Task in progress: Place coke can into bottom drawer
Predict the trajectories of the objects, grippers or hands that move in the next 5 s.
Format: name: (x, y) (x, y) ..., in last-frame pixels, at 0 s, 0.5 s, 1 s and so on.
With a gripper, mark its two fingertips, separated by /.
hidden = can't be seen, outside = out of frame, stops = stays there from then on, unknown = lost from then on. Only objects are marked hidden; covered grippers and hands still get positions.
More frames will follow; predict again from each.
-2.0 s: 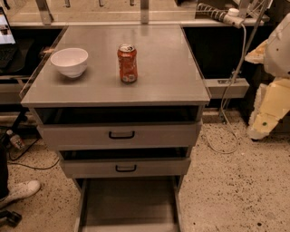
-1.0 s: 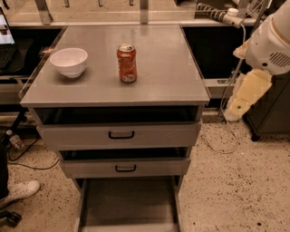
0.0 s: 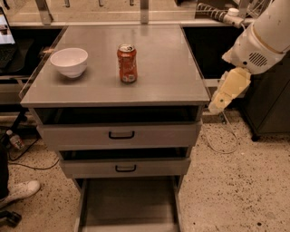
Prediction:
robot gripper: (214, 111)/(213, 102) (198, 102)/(198, 93) (182, 93)/(183, 84) (176, 94)/(178, 84) (153, 85)/(156, 72) (149, 83)/(152, 70) (134, 72)/(138, 59) (132, 72)/(136, 58) (129, 72)/(134, 58) (126, 73)/(130, 58) (122, 73)/(127, 58)

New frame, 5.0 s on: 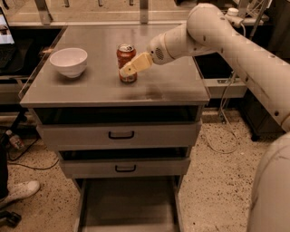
red coke can: (127, 63) (128, 63) (128, 63) (128, 63) (127, 63) (133, 64) (142, 71) (146, 72) (150, 74) (159, 95) (163, 103)
robot gripper: (122, 73)/(127, 58) (123, 71)/(126, 60) (124, 68)/(126, 61) (125, 67)/(126, 61) (125, 67)/(126, 61) (129, 69)/(131, 62) (137, 76)/(139, 68) (141, 77)/(143, 70) (145, 79)/(147, 72) (152, 101)/(155, 92) (156, 109)/(159, 100)

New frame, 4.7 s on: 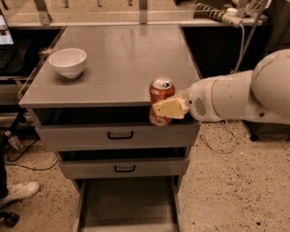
red coke can: (162, 102) (163, 103) (165, 120) (167, 146) (169, 172) (159, 186) (152, 199) (147, 206) (144, 206) (139, 208) (133, 213)
robot gripper: (155, 108)/(158, 99) (157, 109)/(159, 100) (158, 126)/(161, 118) (159, 152)/(162, 143) (160, 178)/(164, 169) (152, 192)/(155, 184) (145, 204)/(148, 196) (140, 210)/(143, 203) (137, 210)/(140, 203) (133, 210)/(135, 204) (127, 214)/(130, 209)

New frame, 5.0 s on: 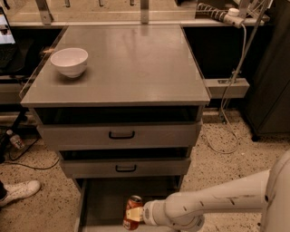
red coke can: (133, 213) (132, 213) (131, 214) (130, 216) (129, 218) (128, 219) (125, 217) stops
robot gripper: (127, 214)/(130, 209) (127, 214)/(129, 209) (126, 215)/(128, 209) (125, 216)/(127, 210) (124, 217)/(126, 212) (123, 217)/(125, 212) (121, 215)/(123, 210) (120, 213)/(122, 208) stops

